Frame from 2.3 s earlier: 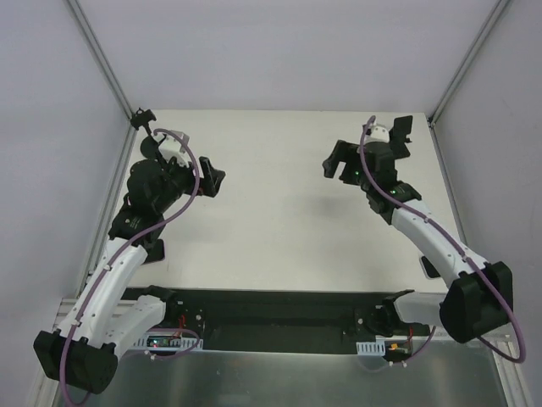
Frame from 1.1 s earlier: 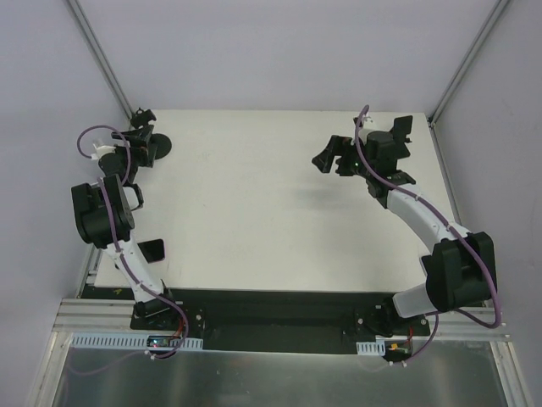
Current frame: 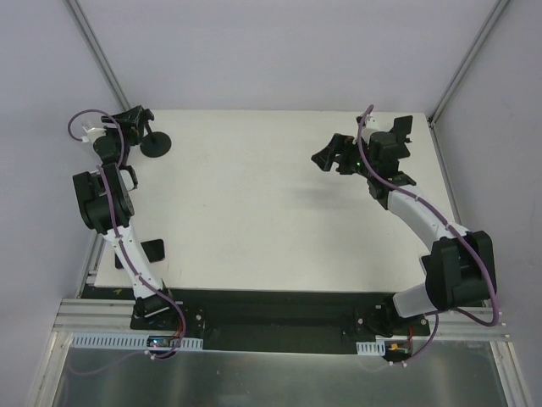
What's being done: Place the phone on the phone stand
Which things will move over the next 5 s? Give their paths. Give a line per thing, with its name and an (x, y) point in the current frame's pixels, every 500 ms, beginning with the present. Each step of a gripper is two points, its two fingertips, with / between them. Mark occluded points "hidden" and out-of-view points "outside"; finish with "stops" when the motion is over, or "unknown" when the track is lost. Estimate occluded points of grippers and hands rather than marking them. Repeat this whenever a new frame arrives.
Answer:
black round-base phone stand: (152, 135) (169, 143) (220, 168) (262, 187) (270, 184) stops
robot's left gripper: (141, 119)/(137, 106) (146, 122)/(144, 116) (233, 155)/(233, 149) (255, 169)/(257, 164) (269, 169)/(269, 162) (261, 186)/(261, 168) (167, 208)/(180, 180) (154, 267)/(153, 237) (155, 263)/(149, 235) (153, 265)/(146, 239) (151, 265)/(146, 244)
robot's right gripper: (313, 157)/(334, 158) (306, 162)/(327, 163) (303, 164)/(326, 162) (307, 162)/(330, 161) (308, 161)/(331, 160) (312, 162)/(335, 161) (318, 161)/(341, 162) (322, 161)/(345, 162) stops

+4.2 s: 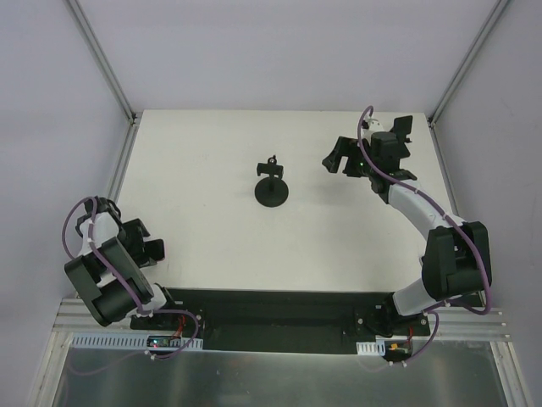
black phone with purple edge: (140, 254) (140, 254) (140, 254) (141, 254) (159, 248) (167, 244) (167, 244) (165, 245) (156, 235) (159, 225) (163, 210)
robot's left gripper: (155, 263)/(148, 236) (151, 267)/(146, 242) (151, 265)/(146, 245) (152, 262)/(149, 242) (173, 255)/(175, 235) (174, 257)/(176, 232) (173, 255)/(175, 237) (170, 256)/(173, 237) (161, 244)/(165, 223) (165, 242)/(172, 222) (163, 222)/(172, 204)
robot's right gripper: (324, 161)/(347, 164) (324, 161)/(347, 164) (328, 160)/(350, 165) (328, 160)/(350, 165) (328, 160)/(350, 165) (328, 160)/(350, 165) (328, 160)/(350, 165) (328, 160)/(350, 164) (322, 162)/(345, 165) (319, 164)/(342, 166) (294, 163)/(319, 160)

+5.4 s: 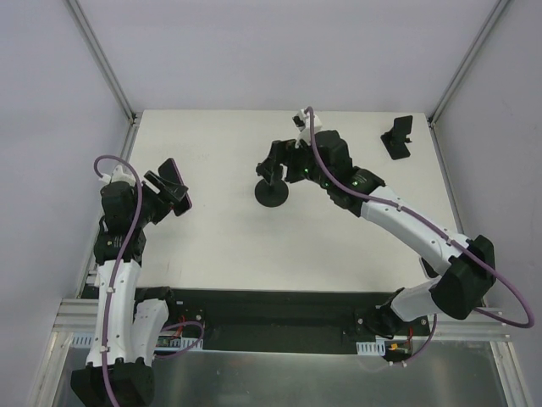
black phone with purple edge: (174, 187) (187, 192) (189, 195) (191, 198) (192, 199) (215, 196) (248, 198) (259, 202) (259, 204) (240, 201) (218, 202)
robot's left gripper: (173, 200)/(185, 187) (183, 205)/(196, 196) (186, 209)/(200, 201) (187, 210)/(201, 202) (189, 211)/(202, 202) (204, 211)/(218, 207) (208, 192)/(221, 201) (255, 198)/(258, 205) (264, 201)/(264, 201) (237, 183)/(238, 184) (220, 199)/(221, 199)
robot's right gripper: (258, 168)/(283, 161) (213, 180)/(237, 175) (187, 186)/(207, 181) (190, 187)/(200, 185) (192, 188)/(194, 187) (209, 186)/(209, 186) (257, 180)/(257, 180) (260, 192)/(260, 192) (261, 195)/(261, 195) (269, 175)/(287, 163) (282, 174)/(303, 173)

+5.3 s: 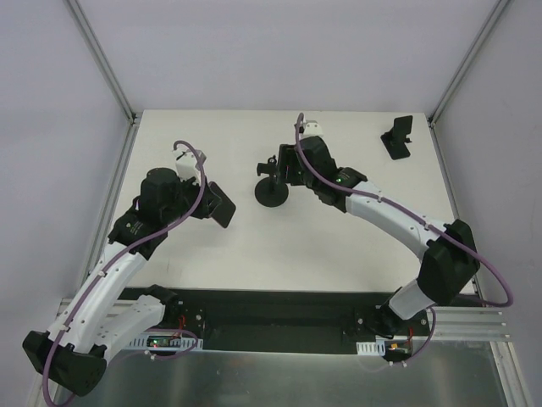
black phone with purple edge: (216, 204) (225, 208) (235, 212) (246, 210) (258, 208) (269, 206) (272, 208) (270, 212) (267, 215) (264, 215) (259, 219)
black round-base phone stand: (271, 184) (268, 186) (264, 189) (259, 198) (254, 207) (250, 217) (248, 221) (248, 223) (247, 225) (247, 224) (248, 220)
robot's left gripper: (220, 198)/(221, 199) (223, 200)/(224, 201) (234, 208)/(235, 208) (256, 198)/(257, 199) (279, 204)/(279, 205) (276, 202)/(276, 203) (276, 203)/(277, 205) (275, 205)/(275, 206) (271, 214)/(271, 216) (266, 212)/(266, 213) (264, 216)/(264, 217)
robot's right gripper: (277, 170)/(295, 170) (277, 172)/(286, 171) (280, 171)/(281, 171) (266, 188)/(266, 188) (263, 197)/(263, 196) (264, 196)/(264, 196) (263, 198)/(263, 197) (262, 199)/(263, 199) (259, 205)/(260, 204) (259, 203)/(260, 202) (263, 199)/(263, 198)

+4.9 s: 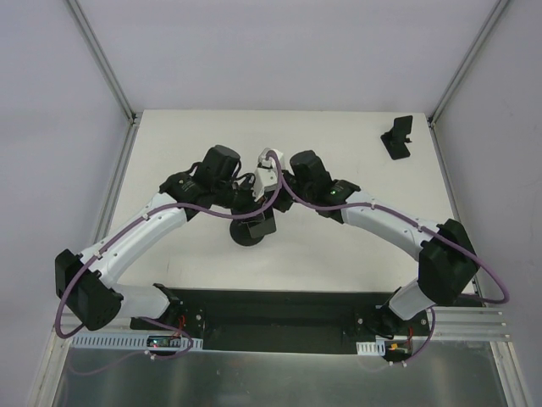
black phone with purple edge: (260, 219) (254, 224) (250, 214) (257, 204) (262, 199) (262, 193) (262, 186) (237, 188) (210, 190) (212, 190) (220, 194)
robot's left gripper: (265, 217)/(265, 218) (259, 222)/(260, 223) (246, 214)/(247, 215) (258, 199)/(259, 200) (264, 194)/(265, 196) (265, 177)/(267, 181) (267, 176)/(267, 178) (220, 172)/(221, 173) (208, 178)/(209, 178) (214, 179)/(216, 179) (221, 182)/(222, 182)
robot's right gripper: (262, 200)/(263, 199) (258, 204)/(265, 192) (284, 183)/(301, 164) (267, 218)/(265, 197) (265, 213)/(265, 212) (263, 202)/(262, 201) (262, 201)/(262, 199) (269, 173)/(286, 163) (270, 196)/(276, 190) (261, 202)/(267, 193) (263, 200)/(266, 197)

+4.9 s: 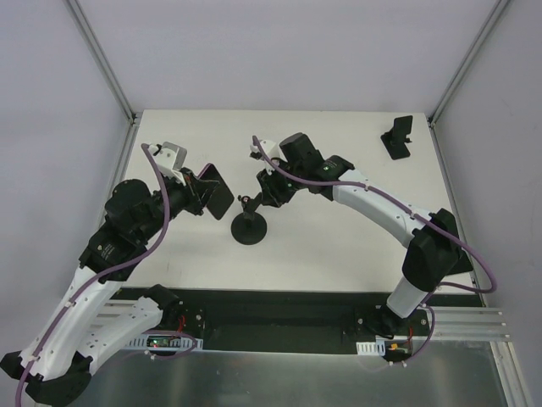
black phone with purple edge: (215, 192) (237, 203) (244, 205) (265, 211) (275, 214) (274, 214) (273, 217) (257, 211) (250, 201) (243, 191) (236, 182)
black round-base phone stand: (249, 220) (249, 220) (249, 220) (248, 221) (248, 224) (249, 226) (250, 228) (247, 219) (242, 212) (238, 206) (234, 199)
robot's left gripper: (217, 180)/(219, 181) (241, 192)/(242, 193) (248, 195)/(249, 196) (272, 203)/(272, 204) (285, 211)/(285, 212) (285, 209)/(285, 211) (283, 213)/(283, 214) (265, 203)/(266, 204) (243, 193)/(244, 194) (256, 185)/(257, 186) (239, 173)/(241, 173)
robot's right gripper: (263, 202)/(267, 197) (261, 198)/(264, 194) (261, 200)/(263, 197) (262, 199)/(262, 199) (263, 202)/(263, 201) (264, 203)/(264, 202) (266, 206)/(266, 205) (262, 199)/(263, 199) (258, 194)/(259, 194) (270, 189)/(271, 189) (257, 183)/(269, 180)

